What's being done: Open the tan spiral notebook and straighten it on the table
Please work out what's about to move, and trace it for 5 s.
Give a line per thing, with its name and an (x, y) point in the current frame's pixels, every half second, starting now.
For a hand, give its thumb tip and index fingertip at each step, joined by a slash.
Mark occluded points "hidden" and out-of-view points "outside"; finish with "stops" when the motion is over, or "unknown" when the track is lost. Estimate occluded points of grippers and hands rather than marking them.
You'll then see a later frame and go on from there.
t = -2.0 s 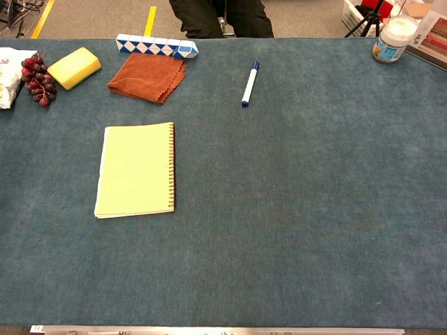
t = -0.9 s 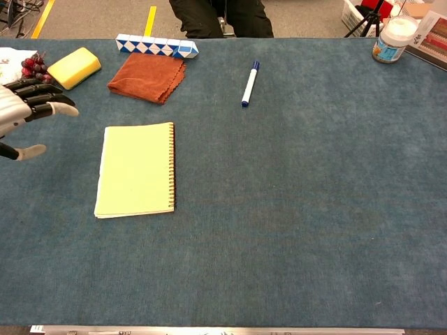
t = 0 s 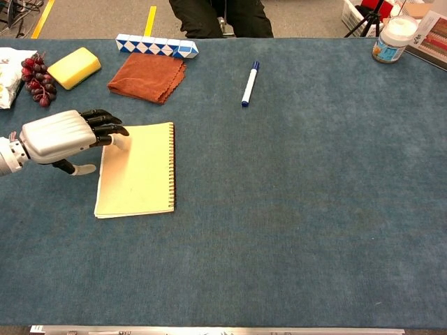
tan spiral notebook: (137, 170) (137, 170) (137, 170) (137, 170) (150, 170) (165, 169) (175, 170) (177, 174) (180, 170) (187, 174) (196, 172)
left robot hand: (95, 167)/(124, 147) (96, 167)/(126, 147) (98, 166)/(126, 146) (103, 169)/(130, 148) (116, 167)/(139, 148) (131, 164)/(150, 147) (146, 164)/(158, 153) (157, 164)/(152, 157) (168, 148)/(154, 141) (180, 152)/(163, 145) (202, 148)/(186, 141)

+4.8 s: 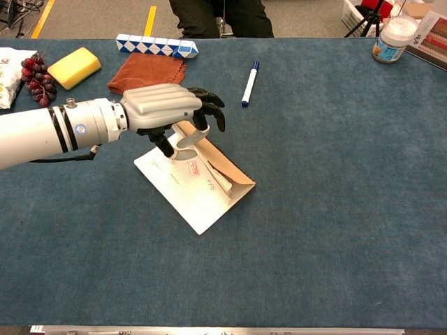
tan spiral notebook: (194, 174) (200, 167) (207, 159) (216, 152) (220, 153) stops
left robot hand: (196, 154)/(178, 146) (215, 137)/(202, 131) (235, 124)/(227, 120) (255, 130)/(249, 126) (263, 140)/(257, 136) (230, 141)/(224, 136) (175, 120)/(167, 116) (137, 113)/(127, 110) (114, 114)/(104, 112) (60, 120)/(48, 119) outside

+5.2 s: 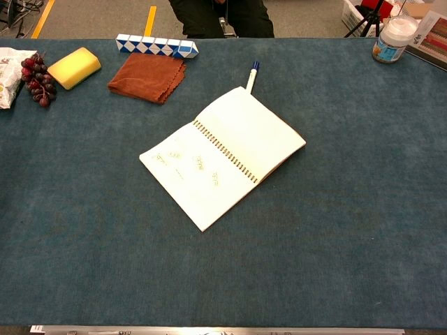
tan spiral notebook: (222, 155) (222, 155) (222, 155) (222, 155) (222, 155) (222, 155) (212, 154) (184, 149) stops
right robot hand: outside outside outside (395, 147)/(368, 98) (309, 159)/(267, 117) (281, 174)/(236, 138) (247, 183)/(198, 153) (196, 186)/(147, 153) (213, 180)/(161, 141) (328, 125)/(297, 65) outside
human hand on the left: outside outside outside outside outside outside (223, 5)/(221, 10) (223, 5)/(218, 7) outside (220, 3)/(215, 6) (216, 2)/(212, 6)
human hand on the right: outside outside outside outside outside outside (224, 13)/(221, 19) (226, 12)/(223, 17) (214, 4)/(219, 17) (209, 27)/(198, 40) (216, 8)/(214, 13)

